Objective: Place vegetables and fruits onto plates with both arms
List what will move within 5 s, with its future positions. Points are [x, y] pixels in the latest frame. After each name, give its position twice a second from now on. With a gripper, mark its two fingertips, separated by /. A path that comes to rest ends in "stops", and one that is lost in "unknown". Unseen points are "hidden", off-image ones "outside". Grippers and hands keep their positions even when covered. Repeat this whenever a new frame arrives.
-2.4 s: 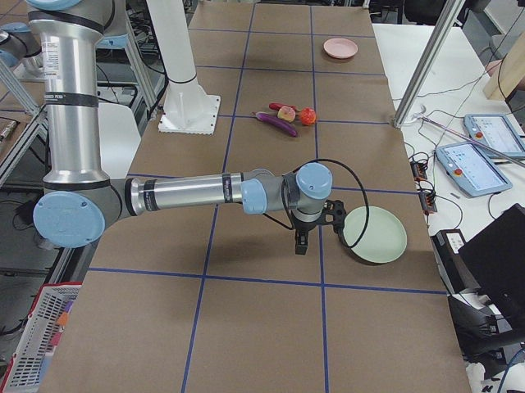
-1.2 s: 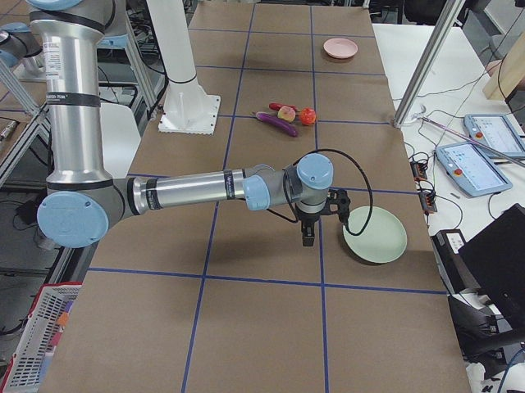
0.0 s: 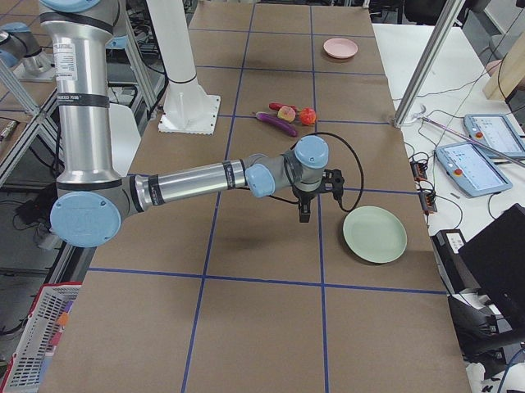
red pomegranate: [308, 116] [308, 116] [308, 116] [308, 116] [308, 116] [308, 116] [308, 116] [308, 116] [316, 116] [328, 115] [346, 142]
robot's left gripper: [294, 1]/[294, 5] [298, 6]/[299, 8] [302, 11]/[303, 14] [302, 14]/[303, 17] [302, 14]/[303, 17] [302, 14]/[303, 17] [302, 14]/[303, 17] [302, 14]/[303, 17] [302, 15]/[303, 18] [302, 31]/[305, 34] [297, 57]/[297, 63]
robot's right gripper: [302, 192]/[303, 216] [310, 162]/[308, 184] [314, 127]/[310, 146] [316, 104]/[310, 120] [314, 105]/[307, 120] [309, 107]/[303, 122] [310, 106]/[303, 121] [309, 107]/[302, 122] [309, 111]/[303, 123] [322, 107]/[316, 119] [351, 128]/[346, 142]

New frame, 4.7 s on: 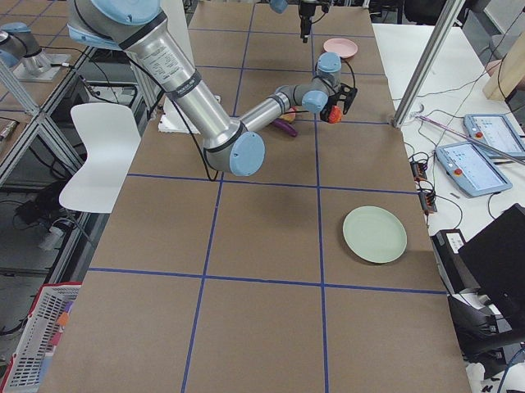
red pomegranate: [333, 115] [354, 158] [370, 196] [371, 216] [373, 231] [373, 227] [374, 222] stops
red chili pepper: [284, 107] [284, 107] [284, 107] [284, 107] [284, 107] [284, 108] [285, 108] [298, 89] [317, 63] [326, 53] [331, 50]
robot's left gripper: [301, 40]/[303, 44] [292, 66]/[292, 72] [286, 81]/[285, 88] [283, 91]/[281, 99] [280, 99]/[277, 108] [275, 103]/[271, 112] [274, 107]/[272, 112] [283, 98]/[283, 101] [303, 66]/[303, 69] [324, 44]/[325, 46] [335, 38]/[337, 41]
robot's right gripper: [334, 109]/[328, 122] [359, 147]/[354, 162] [373, 202]/[371, 217] [374, 222]/[372, 237] [373, 205]/[371, 224] [371, 188]/[370, 206] [370, 181]/[368, 199] [370, 176]/[369, 194] [363, 170]/[361, 190] [349, 160]/[346, 181] [334, 151]/[330, 172]

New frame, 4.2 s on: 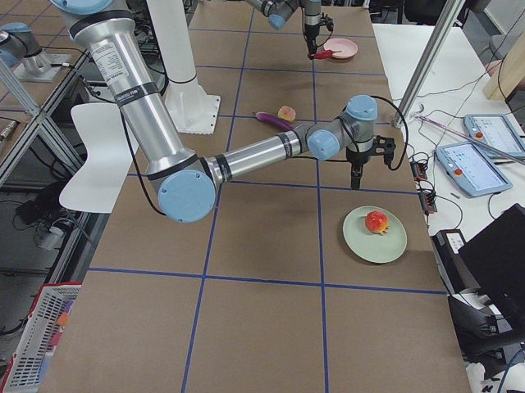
red chili pepper: [323, 55] [328, 52] [332, 49] [337, 46] stops
robot's left gripper: [310, 57]/[311, 60] [329, 39]/[331, 42] [336, 37]/[338, 41] [336, 33]/[342, 41] [334, 38]/[341, 44] [330, 43]/[337, 49] stops
robot's right gripper: [357, 168]/[355, 188] [344, 157]/[340, 178] [328, 145]/[323, 165] [304, 125]/[296, 143] [295, 114]/[285, 130] [300, 100]/[290, 115] [298, 96]/[288, 110] [296, 98]/[287, 110] [295, 98]/[286, 110] [293, 104]/[285, 115] [292, 107]/[284, 117]

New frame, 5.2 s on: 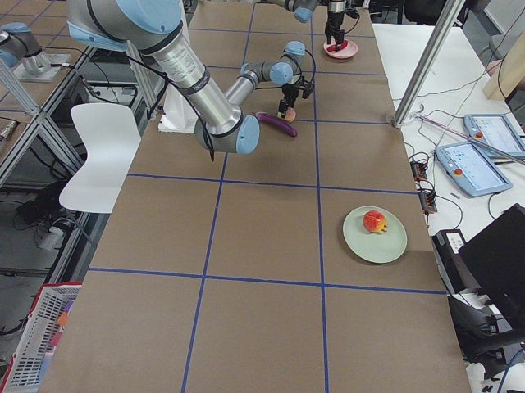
yellow-pink peach: [286, 114] [293, 111] [300, 108] [326, 133] [365, 178] [373, 205] [374, 229] [374, 243] stops
robot's left gripper: [328, 45]/[335, 51] [327, 47]/[335, 53] [317, 60]/[324, 66] [298, 84]/[301, 91] [292, 93]/[288, 101] [289, 100]/[283, 108] [288, 102]/[282, 111] [286, 106]/[278, 116] [278, 112]/[269, 122] [277, 117]/[269, 126] [279, 119]/[274, 125]
robot's right gripper: [291, 108]/[283, 117] [288, 110]/[281, 118] [295, 104]/[289, 112] [330, 116]/[323, 125] [368, 167]/[359, 178] [383, 214]/[372, 225] [380, 230]/[370, 241] [381, 227]/[369, 242] [381, 196]/[368, 213] [365, 170]/[352, 188] [355, 170]/[341, 188]

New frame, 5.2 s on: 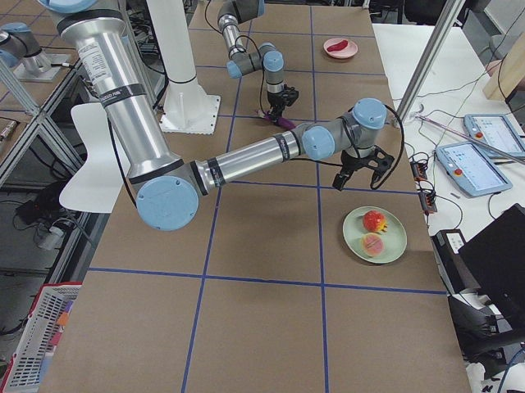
purple eggplant: [279, 120] [301, 91] [323, 62] [331, 51] [338, 41] [342, 43] [342, 45] stops
robot's left gripper: [280, 119]/[275, 124] [303, 98]/[301, 103] [320, 62]/[320, 66] [330, 40]/[332, 44] [333, 40]/[336, 43] [338, 43]/[341, 47] [337, 41]/[344, 48] [328, 25]/[332, 31] [305, 8]/[307, 14] outside outside
robot's right gripper: [353, 170]/[339, 188] [335, 163]/[323, 184] [323, 166]/[314, 188] [321, 164]/[313, 187] [321, 165]/[313, 187] [321, 165]/[313, 188] [323, 164]/[314, 186] [319, 163]/[312, 186] [303, 175]/[297, 200] [291, 191]/[285, 217] [284, 201]/[280, 227]

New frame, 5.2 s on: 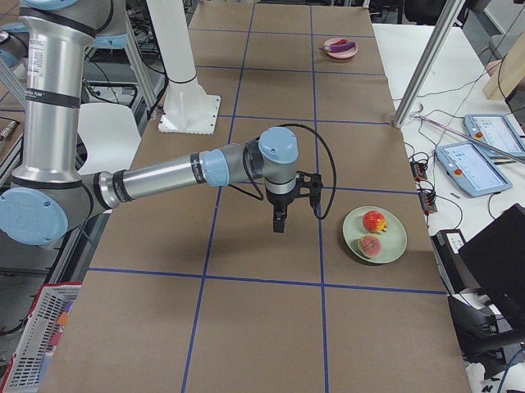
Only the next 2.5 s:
robot's right gripper: [283, 203]/[281, 229] [285, 204]/[283, 230] [287, 204]/[287, 230] [289, 202]/[290, 227] [297, 202]/[298, 227] [299, 201]/[301, 227]

